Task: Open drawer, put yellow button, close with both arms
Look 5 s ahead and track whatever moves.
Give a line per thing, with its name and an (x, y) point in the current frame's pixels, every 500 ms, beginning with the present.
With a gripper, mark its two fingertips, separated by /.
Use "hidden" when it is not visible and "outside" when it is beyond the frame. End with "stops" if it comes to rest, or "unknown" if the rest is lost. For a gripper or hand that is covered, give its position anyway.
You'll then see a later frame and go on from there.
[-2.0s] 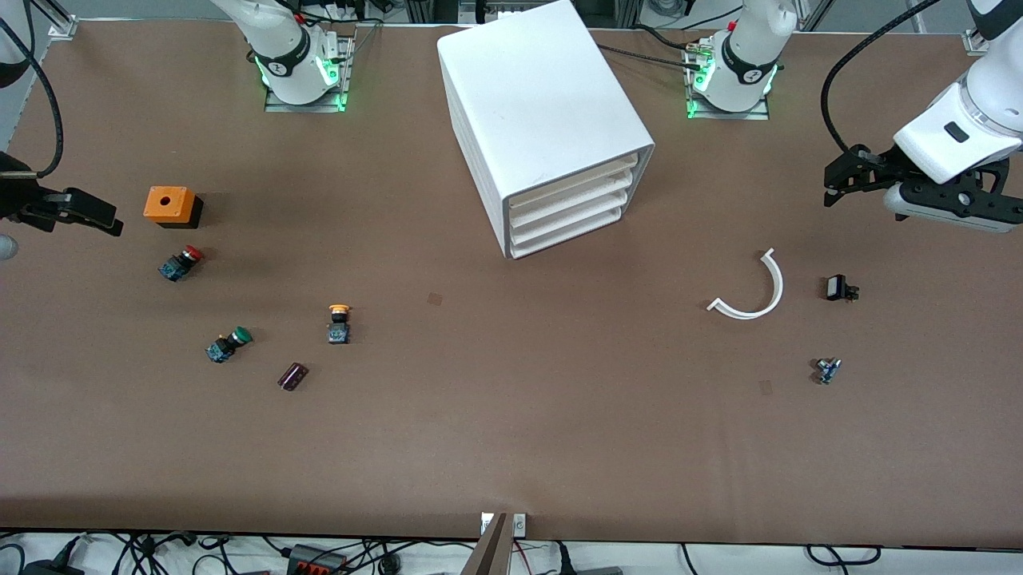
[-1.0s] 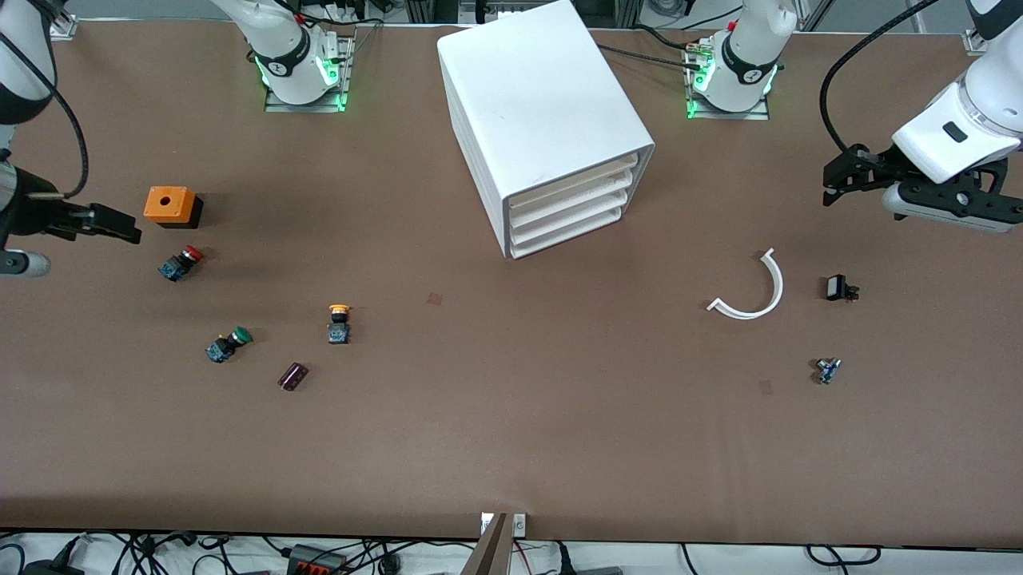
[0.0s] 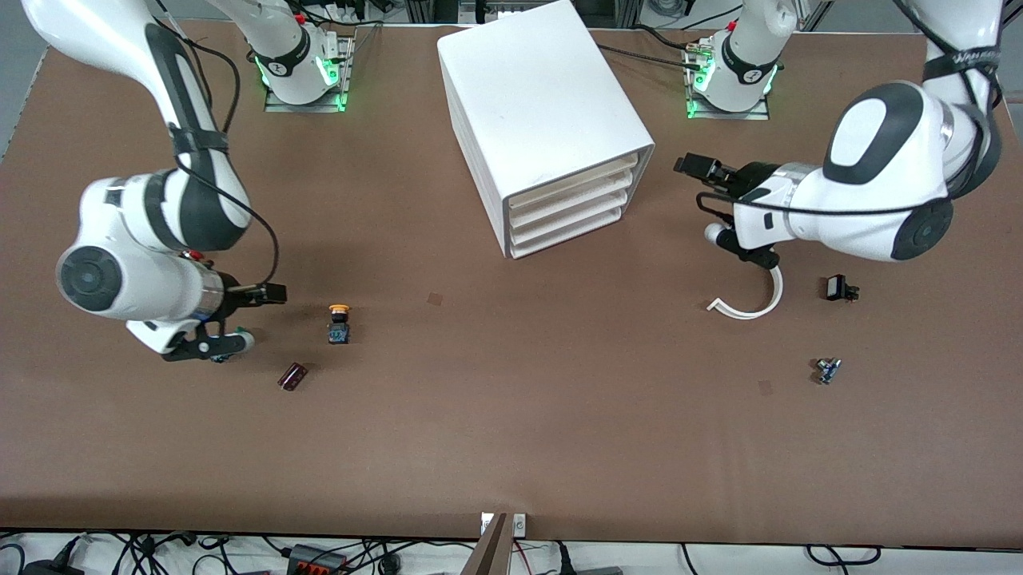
yellow push button: (339, 324) (339, 324) (339, 324) (339, 324) (339, 324) (333, 333) (317, 340) (341, 331) (443, 287) (527, 248) (568, 224)
white drawer: (553, 134) (553, 134) (553, 134) (553, 134) (553, 134) (570, 180) (581, 203) stops
robot's left gripper: (677, 166)/(714, 186) (637, 188)/(656, 214) (620, 174)/(626, 200) (602, 162)/(605, 180) (599, 171)/(600, 176) (615, 212)/(616, 217) (627, 236)/(628, 243) (658, 239)/(670, 265) (703, 231)/(736, 255) (756, 235)/(807, 252) (795, 243)/(857, 260)
robot's right gripper: (231, 305)/(279, 299) (288, 327)/(332, 322) (303, 332)/(345, 328) (311, 333)/(353, 329) (322, 332)/(346, 330) (323, 340)/(342, 338) (305, 353)/(326, 351) (342, 341)/(365, 335) (439, 297)/(463, 287) (521, 252)/(544, 242) (558, 230)/(580, 221)

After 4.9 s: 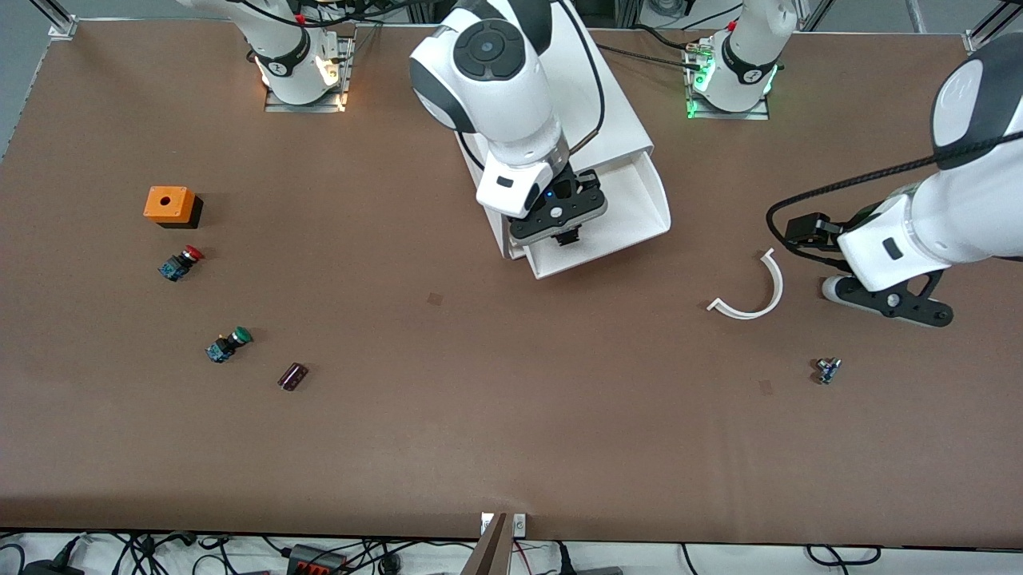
yellow push button: (564, 227) (580, 216) (581, 214) (581, 212) (582, 211) (582, 211) (582, 211) (582, 211) (582, 211) (576, 203) (569, 185)
white drawer: (582, 204) (582, 204) (582, 204) (582, 204) (582, 204) (582, 204) (582, 204) (582, 204) (582, 204) (576, 194) (566, 169)
robot's left gripper: (791, 243)/(851, 260) (796, 245)/(857, 261) (794, 246)/(856, 262) (794, 246)/(855, 262) (793, 247)/(854, 261) (763, 265)/(821, 267) (687, 275)/(739, 273) (619, 268)/(668, 260) (594, 269)/(640, 260) (584, 260)/(629, 250) (577, 238)/(621, 228)
robot's right gripper: (553, 234)/(575, 225) (568, 223)/(590, 215) (572, 219)/(593, 211) (567, 223)/(594, 214) (525, 236)/(578, 222) (340, 306)/(400, 306) (197, 323)/(254, 332) (133, 303)/(188, 316) (37, 262)/(98, 275) (7, 243)/(72, 252) (20, 227)/(86, 233)

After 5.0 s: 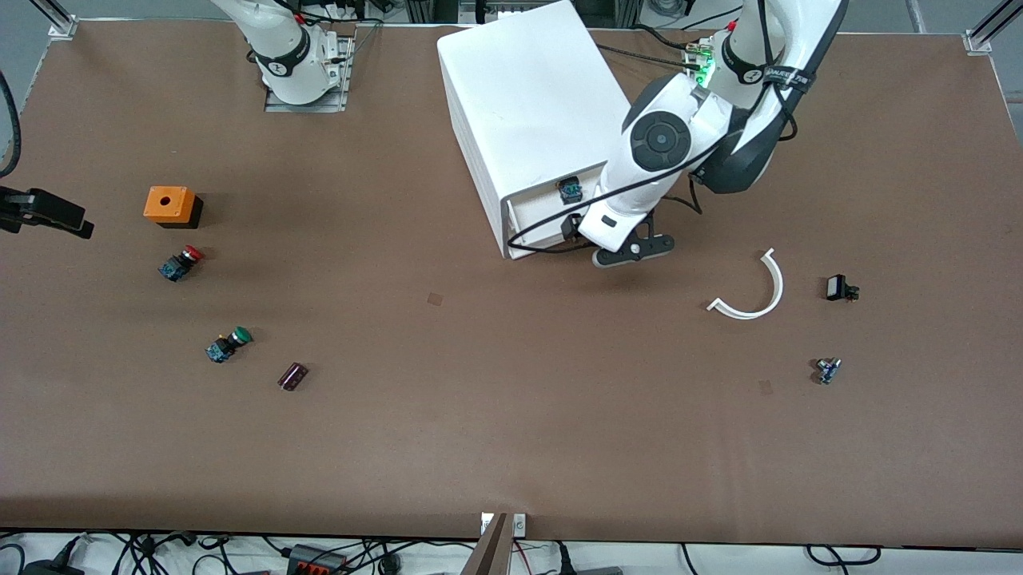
white drawer: (566, 168) (561, 156) (557, 144) (553, 134) stops
robot's left gripper: (575, 236)/(620, 226) (569, 214)/(613, 203) (561, 201)/(605, 190) (566, 208)/(610, 196) (614, 226)/(663, 215) (698, 235)/(753, 235) (754, 212)/(815, 221) (830, 216)/(892, 228) (821, 206)/(884, 214) (820, 205)/(883, 213) (824, 212)/(887, 220)
robot's right gripper: (22, 227)/(88, 232) (36, 211)/(101, 216) (47, 205)/(110, 210) stops

